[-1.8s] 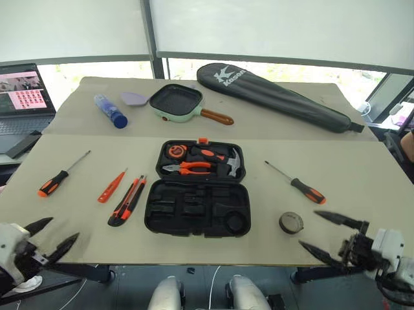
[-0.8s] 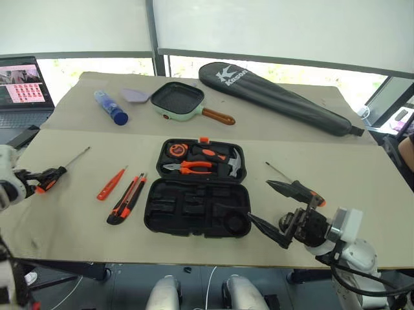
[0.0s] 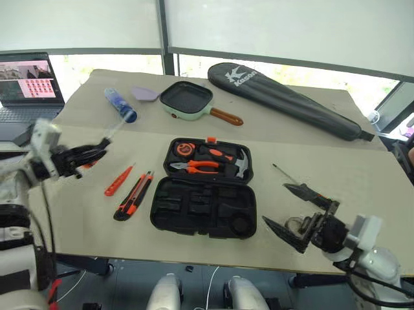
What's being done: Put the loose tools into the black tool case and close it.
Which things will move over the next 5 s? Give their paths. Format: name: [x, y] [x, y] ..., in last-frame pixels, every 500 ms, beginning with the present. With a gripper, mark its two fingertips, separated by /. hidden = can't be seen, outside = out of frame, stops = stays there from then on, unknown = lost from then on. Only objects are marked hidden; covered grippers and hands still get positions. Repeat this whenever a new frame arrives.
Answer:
black and orange screwdriver: [102, 146] [150, 154] [173, 170] [195, 185] [193, 186] stops
black and orange screwdriver: [305, 188] [305, 188] [305, 188] [305, 188] [305, 188] [305, 188] [305, 188] [306, 188] [307, 188] [265, 180] [227, 185]
left gripper: [103, 145]/[107, 151] [149, 152]/[151, 161] [170, 168]/[170, 176] [190, 183]/[189, 190] [194, 181]/[191, 190] [203, 181]/[198, 188] [171, 178]/[174, 197] [154, 176]/[161, 206] [169, 176]/[174, 209] [161, 181]/[167, 213] [147, 190]/[153, 220]
right gripper: [283, 185]/[262, 216] [287, 182]/[269, 215] [283, 186]/[269, 218] [278, 189]/[268, 221] [275, 191]/[265, 223] [273, 191]/[262, 222] [327, 211]/[306, 232] [354, 217]/[332, 228] [318, 194]/[310, 200] [272, 178]/[270, 188] [229, 182]/[228, 190]

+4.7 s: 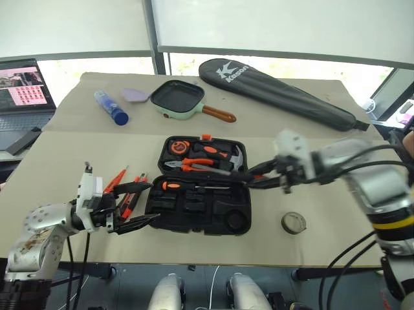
black and orange screwdriver: [237, 175] [220, 191] [217, 194] stops
orange voltage tester pen: [115, 184] [115, 184] [115, 184] [115, 184] [115, 184] [115, 184] [115, 184] [115, 184] [115, 184] [137, 187] [174, 191]
left gripper: [153, 185]/[160, 214] [142, 193]/[149, 223] [143, 193]/[151, 223] [143, 192]/[152, 221] [144, 191]/[153, 220] [143, 193]/[153, 220] [97, 200]/[115, 221] [57, 214]/[83, 221] [89, 189]/[113, 193] [125, 182]/[138, 189] [166, 185]/[167, 196]
right gripper: [247, 172]/[246, 185] [217, 189]/[215, 194] [213, 191]/[212, 196] [211, 191]/[212, 197] [210, 192]/[211, 197] [200, 189]/[202, 193] [227, 176]/[225, 200] [267, 179]/[258, 213] [261, 155]/[252, 196] [263, 161]/[258, 200] [275, 178]/[271, 213]

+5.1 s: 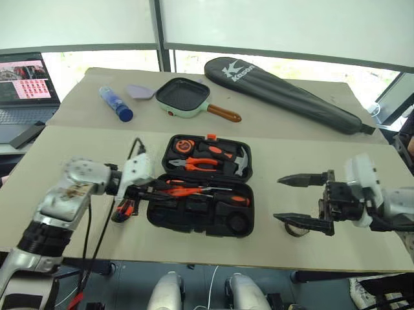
left gripper: [175, 186]/[173, 197] [175, 194]/[175, 205] [173, 196]/[173, 207] [175, 194]/[175, 207] [181, 191]/[178, 204] [180, 190]/[179, 199] [172, 183]/[172, 198] [140, 182]/[147, 204] [63, 212]/[82, 233] [92, 200]/[111, 214] [128, 194]/[144, 201]
right gripper: [277, 181]/[273, 215] [259, 179]/[254, 211] [253, 177]/[246, 210] [250, 177]/[245, 209] [247, 179]/[241, 209] [253, 179]/[246, 208] [276, 183]/[266, 212] [312, 201]/[298, 230] [322, 206]/[306, 238] [264, 169]/[254, 209] [254, 176]/[246, 216]

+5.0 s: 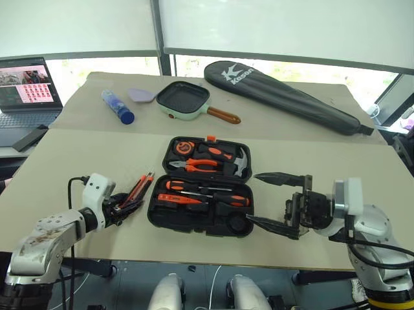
orange and black utility knife: [133, 197] [138, 187] [166, 204] [188, 217] [191, 222] stops
left gripper: [128, 194]/[144, 201] [136, 182]/[142, 196] [160, 199]/[161, 212] [179, 211]/[177, 225] [192, 180]/[191, 209] [195, 212]/[193, 217] [197, 211]/[195, 218] [191, 202]/[192, 218] [180, 202]/[180, 230] [168, 203]/[168, 241] [167, 203]/[168, 242]
right gripper: [254, 176]/[246, 216] [270, 179]/[262, 218] [273, 189]/[266, 227] [276, 197]/[270, 234] [273, 192]/[267, 229] [270, 192]/[263, 227] [272, 192]/[264, 226] [287, 194]/[276, 226] [293, 204]/[283, 234] [299, 213]/[290, 242] [284, 226]/[280, 238]

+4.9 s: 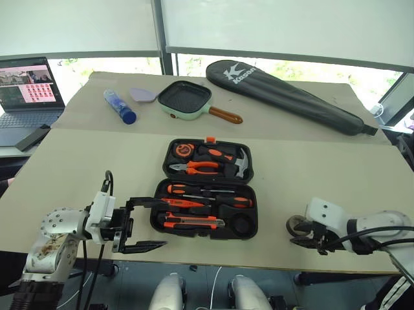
roll of dark tape: [298, 227] [247, 216] [241, 222] [240, 224] [241, 225] [245, 227] [246, 227] [246, 227] [246, 227] [246, 227] hidden
black tool case: [204, 190] [204, 190] [204, 190] [204, 190] [205, 190] [207, 193] [207, 194] [207, 194] [207, 194] [206, 185] [207, 207]
left gripper: [167, 203]/[168, 242] [169, 202]/[170, 242] [167, 206]/[168, 243] [152, 188]/[160, 214] [150, 173]/[152, 175] [160, 174]/[164, 177] [141, 159]/[157, 162] [157, 164]/[170, 165] [164, 166]/[172, 167] [159, 163]/[163, 166] [136, 184]/[150, 200]
right gripper: [294, 227]/[290, 240] [244, 221]/[239, 229] [240, 224]/[235, 233] [247, 208]/[247, 227] [254, 183]/[253, 185] [253, 182]/[250, 186] [265, 167]/[252, 174] [250, 168]/[245, 172] [248, 168]/[245, 171] [252, 165]/[249, 168] [268, 188]/[262, 201]

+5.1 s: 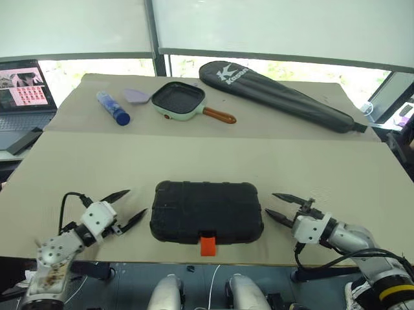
black tool case: [207, 212] [207, 212] [204, 200] [201, 182] [199, 182] [199, 182] [196, 183] [194, 183] [190, 183] [185, 183] [182, 183]
left gripper: [130, 190]/[148, 209] [149, 167]/[151, 169] [160, 186]/[162, 189] [152, 187]/[154, 189] [188, 170]/[190, 174] [197, 173]/[199, 176] [195, 173]/[197, 176] [194, 173]/[196, 176] [193, 175]/[194, 178] [192, 177]/[194, 180] [191, 180]/[193, 182]
right gripper: [272, 194]/[265, 209] [264, 243]/[263, 245] [235, 218]/[234, 222] [240, 183]/[239, 185] [241, 202]/[240, 205] [232, 195]/[232, 198] [225, 191]/[225, 194] [223, 193]/[222, 195] [217, 194]/[216, 197] [210, 196]/[209, 198] [207, 196]/[206, 199]

